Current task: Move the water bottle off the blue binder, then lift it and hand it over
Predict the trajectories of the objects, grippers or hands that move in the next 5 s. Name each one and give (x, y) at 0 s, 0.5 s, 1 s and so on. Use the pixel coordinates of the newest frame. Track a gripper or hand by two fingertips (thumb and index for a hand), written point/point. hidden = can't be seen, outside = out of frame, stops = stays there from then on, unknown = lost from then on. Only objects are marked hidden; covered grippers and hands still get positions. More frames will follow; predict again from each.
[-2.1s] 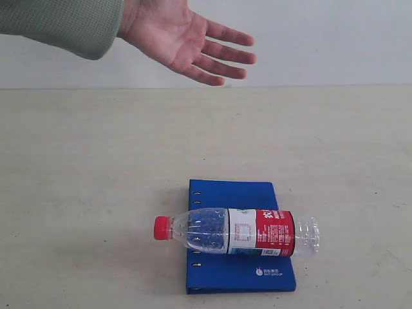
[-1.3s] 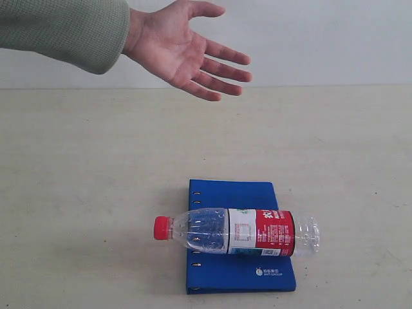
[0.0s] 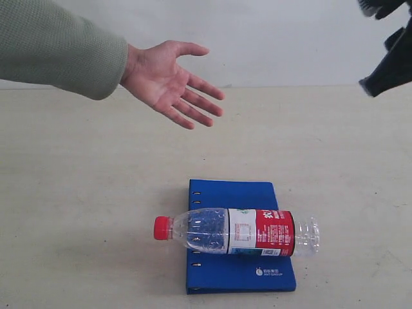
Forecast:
clear water bottle with red cap and label: (239, 232) (239, 232) (239, 232) (239, 232) (244, 233) (284, 173) (333, 89) (345, 84) (341, 107) (344, 106) (346, 105)
human hand: (208, 51)/(223, 97) (212, 42)/(228, 85) (217, 43)/(231, 85) (217, 44)/(233, 87) (218, 42)/(236, 86) (212, 26)/(230, 71) (209, 11)/(225, 58) (221, 15)/(239, 63) (218, 17)/(236, 64) stops
robot's right gripper: (389, 50)/outside (219, 194)/(238, 154) (163, 230)/(177, 190) (163, 241)/(175, 201) (165, 239)/(171, 215) (183, 172)/(190, 153) (313, 31)/(331, 21) (328, 41)/(347, 35) (327, 55)/(346, 51) (319, 11)/(376, 2) (341, 40)/(342, 40)

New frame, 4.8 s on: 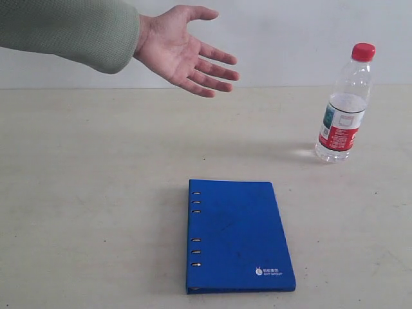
blue ring binder: (237, 236) (237, 236) (237, 236) (237, 236) (237, 236) (237, 236) (230, 236) (219, 236) (212, 234) (223, 232) (236, 211)
human hand: (218, 14)/(236, 61) (218, 14)/(236, 61) (218, 14)/(237, 61) (216, 12)/(235, 59) (214, 11)/(234, 57) (210, 8)/(229, 53) (209, 7)/(228, 52) (214, 19)/(231, 63) (220, 22)/(240, 66) (223, 23)/(241, 66) (224, 19)/(241, 63)
robot's left gripper: outside outside outside outside (38, 137)/(40, 138) (142, 209)/(144, 209) (163, 226)/(165, 226) (169, 231)/(172, 231) (170, 231)/(172, 231) (176, 233)/(177, 234) (147, 211)/(180, 224)
robot's right gripper: outside (310, 205)/(311, 205) (290, 244)/(300, 240) (275, 243)/(303, 239) (274, 242)/(301, 239) (271, 239)/(298, 236) (255, 236)/(279, 238) (241, 230)/(262, 235) (236, 227)/(258, 233) (232, 222)/(251, 224) (235, 205)/(236, 205)

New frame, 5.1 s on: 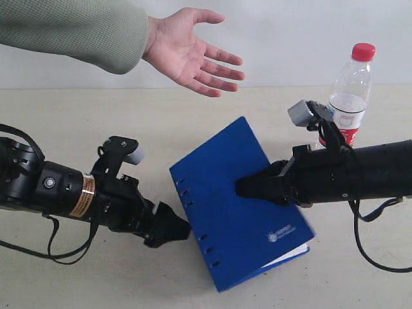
blue ring binder: (239, 205) (252, 203) (241, 201) (245, 192) (244, 182) (243, 166) (236, 126) (229, 86) (228, 80) (213, 70) (199, 77)
human hand: (224, 18)/(241, 62) (225, 5)/(245, 50) (208, 1)/(227, 46) (212, 1)/(232, 45) (216, 1)/(235, 46) (219, 1)/(238, 45) (222, 1)/(238, 41) (225, 1)/(237, 36) (235, 33)/(229, 31) (219, 24)/(213, 24) (204, 35)/(197, 33)
robot's left gripper: (156, 209)/(191, 227) (200, 193)/(225, 217) (216, 192)/(232, 224) (220, 198)/(224, 212) (215, 179)/(220, 192) (216, 158)/(222, 169) (210, 140)/(217, 148) (202, 52)/(210, 52) (204, 45)/(212, 43) (166, 61)/(207, 77) (5, 45)/(64, 49)
robot's right gripper: (235, 190)/(235, 190) (237, 182)/(237, 182) (227, 179)/(227, 179) (221, 200)/(242, 176) (262, 128)/(298, 94) (269, 100)/(312, 66) (273, 101)/(316, 68) (273, 101)/(316, 70) (273, 104)/(315, 74) (285, 98)/(315, 77) (328, 68)/(328, 68)

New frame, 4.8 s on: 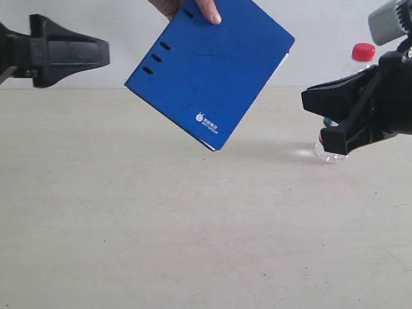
blue ring binder: (211, 68) (181, 91) (201, 99) (217, 104) (215, 98) (215, 89) (219, 78) (210, 82) (203, 94) (199, 105) (208, 104)
human hand: (218, 21)/(210, 23) (182, 56)/(178, 49) (200, 65)/(191, 62) (213, 72)/(201, 72) (212, 66)/(199, 68) (212, 57)/(200, 60) (213, 45)/(201, 50) (206, 50)/(194, 53) (198, 63)/(186, 65) (195, 75)/(183, 76) (204, 75)/(192, 77)
robot's left gripper: (60, 48)/(109, 51) outside outside outside outside outside outside outside outside outside outside
robot's right gripper: (303, 96)/(303, 96) outside outside stops

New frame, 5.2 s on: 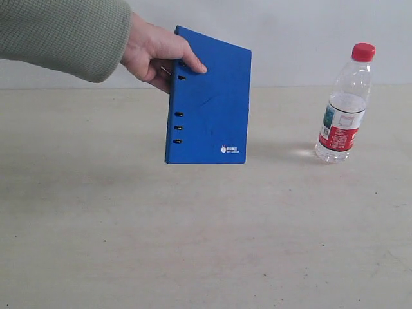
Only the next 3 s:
blue ring binder: (209, 100) (209, 100) (207, 98) (209, 103) (210, 109) (211, 117) (213, 125)
human hand: (205, 71)/(193, 73) (206, 70)/(193, 72) (203, 69)/(191, 71) (206, 74)/(193, 75) (207, 80)/(194, 82) (208, 88)/(195, 89) (209, 96)/(197, 97)

